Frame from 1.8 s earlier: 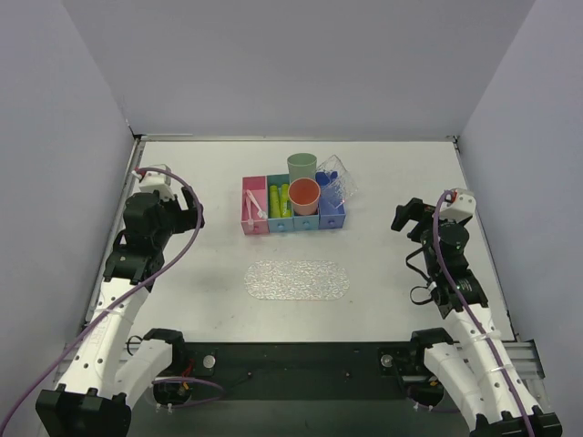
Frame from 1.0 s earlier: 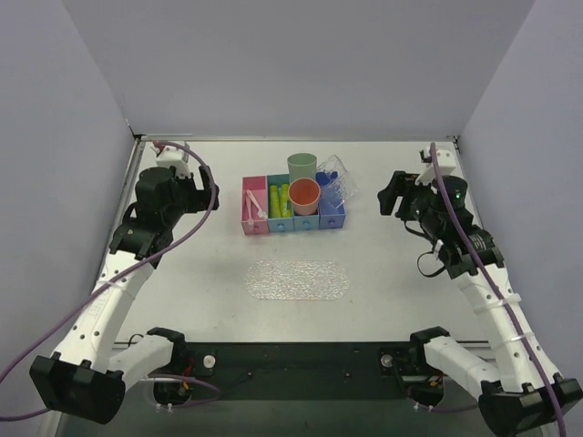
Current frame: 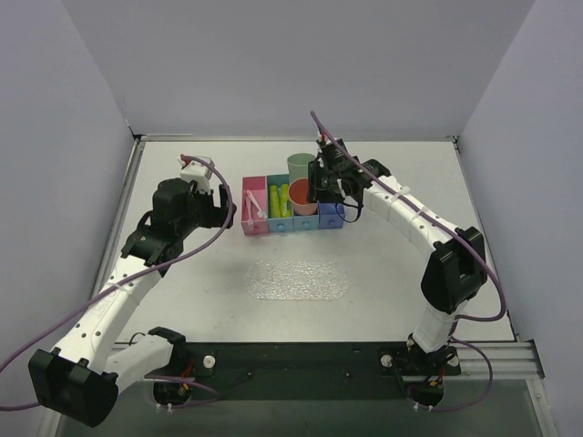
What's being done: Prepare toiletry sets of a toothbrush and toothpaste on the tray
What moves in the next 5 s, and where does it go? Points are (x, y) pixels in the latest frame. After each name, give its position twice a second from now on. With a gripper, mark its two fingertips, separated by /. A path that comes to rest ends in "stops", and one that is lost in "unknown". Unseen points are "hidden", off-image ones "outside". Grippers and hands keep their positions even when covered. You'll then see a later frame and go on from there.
orange cup: (304, 196) (304, 196) (302, 197) (301, 191) (299, 185) (300, 196) (283, 232) (258, 258) (254, 262) stops
robot's left gripper: (207, 202)/(235, 206) (208, 202)/(236, 207) (209, 202)/(237, 208) (209, 202)/(238, 207) (203, 202)/(232, 207) (182, 202)/(214, 206) (188, 201)/(219, 205) (166, 205)/(200, 203) stops
robot's right gripper: (308, 200)/(320, 200) (311, 198)/(322, 198) (313, 199)/(318, 199) (314, 195)/(317, 196) (314, 191)/(317, 191) (318, 189)/(321, 189) (301, 224)/(304, 223) (269, 246)/(272, 245) (269, 250)/(272, 249) stops

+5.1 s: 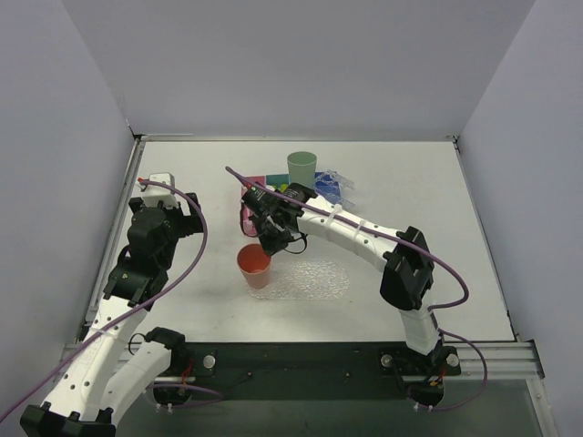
robot's left gripper: (164, 207)/(198, 205) (164, 207)/(198, 205) (164, 207)/(198, 205) (164, 207)/(198, 205) (166, 207)/(200, 205) (168, 206)/(203, 205) (173, 207)/(206, 207) stops
robot's right gripper: (268, 254)/(271, 253) (268, 254)/(271, 253) (265, 255)/(273, 252) (263, 255)/(274, 251) (255, 244)/(274, 238) (301, 204)/(322, 198) (311, 190)/(328, 183) (304, 196)/(317, 190) (321, 182)/(335, 175) (325, 173)/(336, 166) (330, 175)/(336, 172)

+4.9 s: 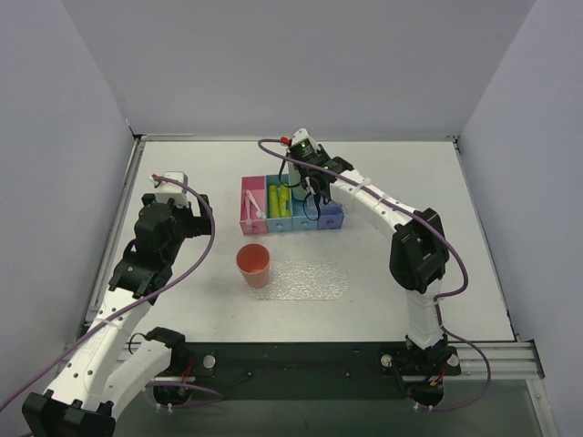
clear plastic toothbrush holder: (338, 193) (338, 193) (340, 190) (343, 185) hidden hidden hidden (323, 183) (324, 220) (326, 230) (327, 234)
robot's left gripper: (177, 207)/(210, 208) (177, 207)/(210, 208) (186, 196)/(216, 196) (259, 182)/(285, 183) (284, 188)/(308, 187) (297, 188)/(304, 187) (304, 182)/(304, 182) (302, 166)/(302, 166) (309, 201)/(309, 201) (315, 219)/(315, 219) (312, 217)/(312, 217)
robot's right gripper: (329, 176)/(335, 171) (335, 174)/(338, 172) (338, 166)/(341, 164) (335, 154)/(339, 153) (332, 167)/(335, 166) (330, 169)/(334, 168) (317, 179)/(339, 171) (336, 191)/(365, 180) (343, 189)/(355, 190) (335, 225)/(343, 228) (336, 238)/(345, 240)

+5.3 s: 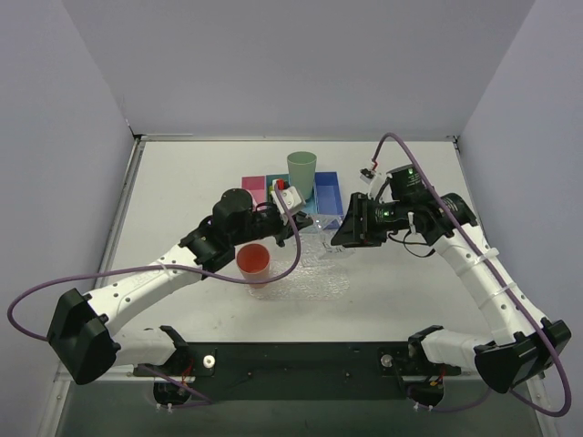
clear plastic toothbrush holder: (327, 236) (325, 240) (327, 240) (334, 241) (327, 250) (305, 260) (296, 270) (294, 275) stops
robot's left gripper: (312, 219)/(312, 219) (311, 223)/(311, 223) (310, 224)/(311, 225) (302, 205)/(316, 226) (220, 174)/(246, 178) (211, 180)/(237, 182) (212, 181)/(239, 183) stops
robot's right gripper: (332, 242)/(341, 244) (326, 246)/(335, 248) (328, 247)/(332, 247) (347, 243)/(352, 244) (331, 260)/(336, 260) (302, 264)/(308, 264) (295, 271)/(301, 271) (294, 275)/(299, 275) (292, 276)/(297, 276) stops

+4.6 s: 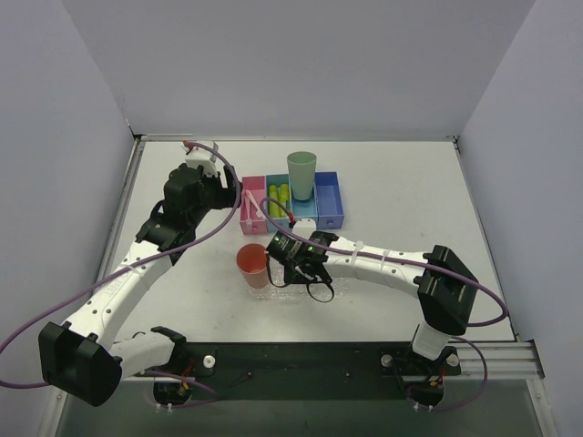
robot's right gripper: (292, 279)/(297, 279) (289, 279)/(296, 279) (287, 279)/(299, 279) (286, 272)/(299, 272) (314, 226)/(327, 226) (319, 169)/(335, 172) (317, 157)/(332, 163) (313, 160)/(326, 166) (312, 168)/(321, 172) stops

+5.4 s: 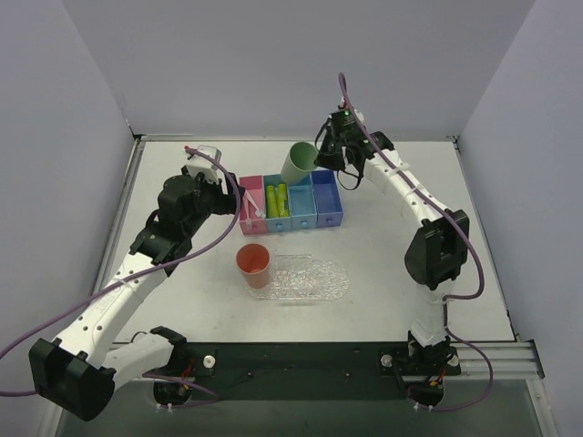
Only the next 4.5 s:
green cup: (300, 163) (309, 170) (318, 198) (325, 228) (332, 258) (336, 263) stops
robot's right gripper: (315, 163)/(318, 164) (326, 167)/(329, 168) (356, 198)/(359, 197) (354, 244)/(357, 243) (347, 249)/(350, 249) (350, 254)/(354, 253) (350, 256)/(353, 256) stops

